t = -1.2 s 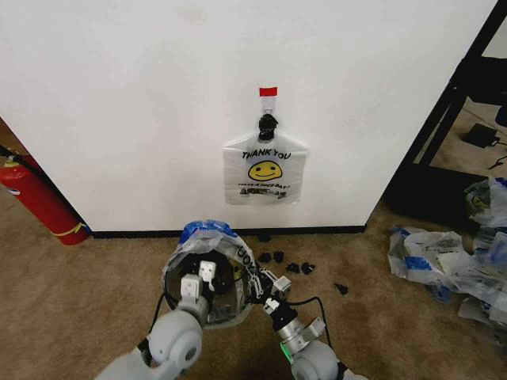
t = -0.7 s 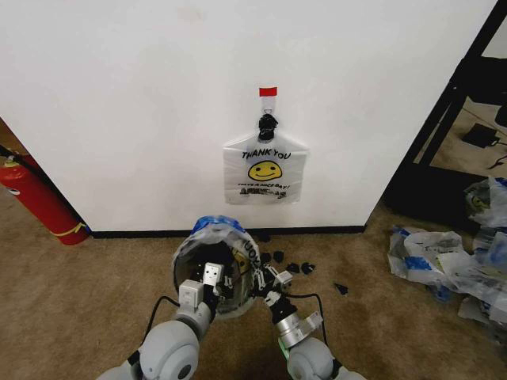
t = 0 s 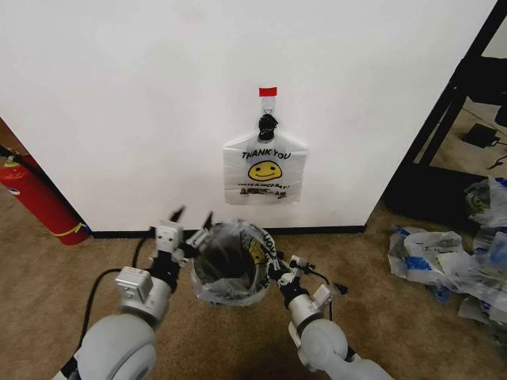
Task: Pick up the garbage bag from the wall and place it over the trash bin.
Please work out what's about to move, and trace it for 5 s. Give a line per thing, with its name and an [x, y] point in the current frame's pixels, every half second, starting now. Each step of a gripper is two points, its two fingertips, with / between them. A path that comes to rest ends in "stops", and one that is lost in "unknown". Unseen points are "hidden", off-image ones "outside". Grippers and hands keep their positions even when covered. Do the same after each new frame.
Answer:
round trash bin: [231, 264] [240, 247] [242, 241] [238, 241] [237, 240] [237, 241] [238, 244] [240, 247] [243, 256] [248, 274] [254, 284]
translucent smiley-face garbage bag: [234, 263] [244, 245] [246, 239] [241, 239] [240, 238] [239, 238] [241, 241] [242, 244] [245, 253] [249, 271] [255, 281]
robot's left gripper: [171, 204]/[201, 210] [155, 247]/[187, 255] [178, 256]/[208, 262] [181, 261]/[210, 267] [179, 265]/[209, 272] [187, 258]/[216, 269] [184, 255]/[213, 266] [186, 263]/[215, 277] [130, 247]/[162, 254] [143, 257]/[174, 264] [145, 258]/[176, 265]
robot's right gripper: [268, 245]/[268, 245] [285, 232]/[284, 232] [281, 232]/[281, 232] [275, 234]/[275, 234] [276, 229]/[276, 228] [275, 229]/[275, 228] [274, 229]/[274, 228] [277, 228]/[276, 228] [276, 256]/[275, 256] [283, 270]/[282, 270] [286, 266]/[283, 264]

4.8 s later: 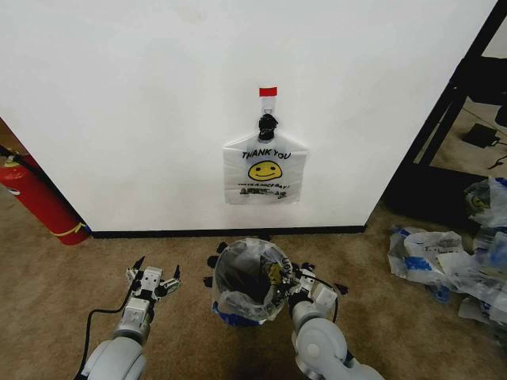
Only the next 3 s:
round trash bin: [250, 283] [259, 286] [267, 289] [269, 288] stops
translucent smiley-face garbage bag: [252, 280] [261, 283] [268, 286] [271, 285] stops
robot's left gripper: [144, 258]/[176, 265] [146, 260]/[177, 267] [145, 262]/[176, 269] [150, 244]/[183, 248] [149, 217]/[187, 218] [135, 223]/[173, 222] [139, 228]/[177, 227]
robot's right gripper: [285, 274]/[284, 273] [289, 267]/[280, 262] [311, 285]/[286, 274] [317, 236]/[291, 232] [356, 217]/[322, 220] [358, 235]/[327, 239] [341, 253]/[311, 259]

